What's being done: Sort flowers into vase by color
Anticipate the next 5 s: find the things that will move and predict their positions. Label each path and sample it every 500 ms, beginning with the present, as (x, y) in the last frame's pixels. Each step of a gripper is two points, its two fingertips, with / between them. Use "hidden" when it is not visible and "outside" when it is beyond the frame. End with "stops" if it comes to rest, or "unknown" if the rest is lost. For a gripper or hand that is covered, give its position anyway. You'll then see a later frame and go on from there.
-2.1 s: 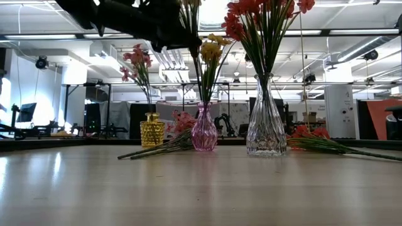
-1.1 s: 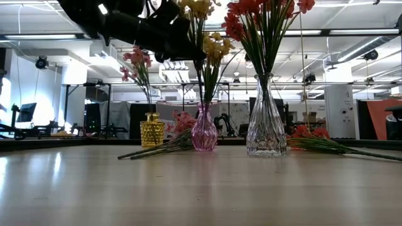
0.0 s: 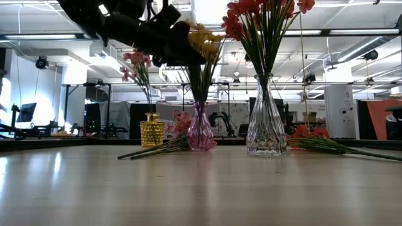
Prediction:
robot's left gripper: (199, 63)/(204, 61) (189, 75)/(195, 73) (166, 81)/(170, 80) (143, 95)/(147, 90) (153, 112)/(158, 110) (161, 131)/(167, 133) (165, 146)/(172, 149) (161, 146)/(164, 147) (155, 140)/(157, 140) (139, 142)/(141, 142) (134, 145)/(136, 148)

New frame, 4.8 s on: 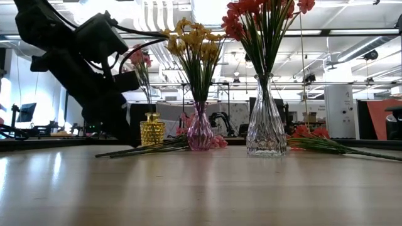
yellow flower bunch: (196, 70) (196, 70) (196, 70) (209, 67) (221, 64) (226, 63) stops
yellow flower bunch: (205, 77) (205, 77) (205, 77) (216, 73) (227, 69) (231, 68) stops
pink glass vase: (200, 129) (200, 129) (200, 129) (214, 128) (227, 128) (232, 127) stops
pink flower bunch: (165, 141) (165, 141) (165, 141) (167, 141) (170, 141) (168, 139) (166, 133) (161, 116) (152, 83) (150, 52) (149, 22)
robot's left gripper: (135, 143)/(137, 145) (135, 139)/(137, 142) (143, 141)/(145, 144) (142, 150)/(143, 152) (141, 153)/(141, 154) (134, 150)/(134, 150) (132, 139)/(132, 139) (128, 119)/(128, 119) (129, 90)/(129, 90) (128, 64)/(128, 63) (134, 34)/(134, 34)

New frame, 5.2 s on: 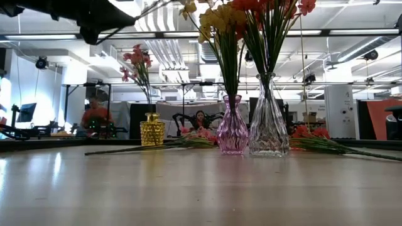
pink flower bunch: (148, 10) hidden hidden hidden hidden hidden hidden hidden hidden (218, 3) (215, 3)
robot's left gripper: (135, 21)/(135, 21) outside outside outside outside outside outside outside outside outside outside

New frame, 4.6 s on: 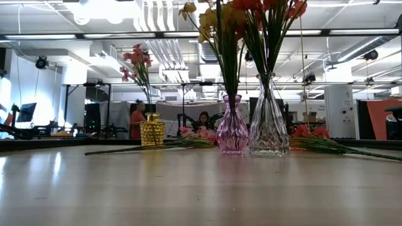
pink flower bunch: (218, 3) (214, 3) (201, 3) (160, 2) (144, 6) (149, 23) (152, 37) (149, 43) (147, 48) (145, 56) (148, 67)
robot's left gripper: outside outside outside outside outside (158, 10)/(158, 10) (162, 40)/(162, 40) (164, 46)/(164, 46) (157, 53)/(157, 53) (157, 60)/(157, 60) (160, 72)/(160, 72)

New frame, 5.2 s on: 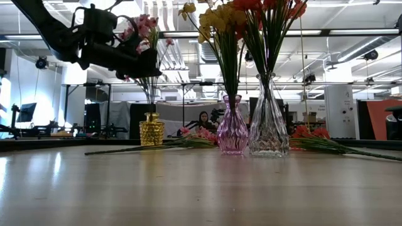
robot's left gripper: (161, 74)/(161, 74) (160, 72)/(162, 71) (158, 73)/(163, 72) (151, 77)/(156, 76) (145, 79)/(150, 77) (135, 79)/(140, 77) (119, 90)/(124, 87) (112, 92)/(117, 87) (113, 89)/(116, 83) (127, 91)/(130, 87) (138, 123)/(143, 125)

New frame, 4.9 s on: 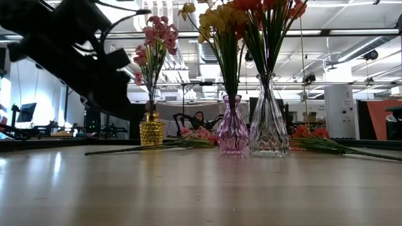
pink flower bunch: (170, 144) (170, 144) (170, 144) (169, 143) (169, 137) (168, 112) (163, 74) (161, 38) (173, 13) (188, 3) hidden
robot's left gripper: (135, 119)/(140, 120) (146, 138)/(151, 141) (151, 149)/(154, 151) (151, 150)/(152, 150) (154, 140)/(154, 140) (150, 112)/(150, 112) (139, 70)/(139, 70) (136, 36)/(136, 36) (138, 4)/(138, 4) outside outside

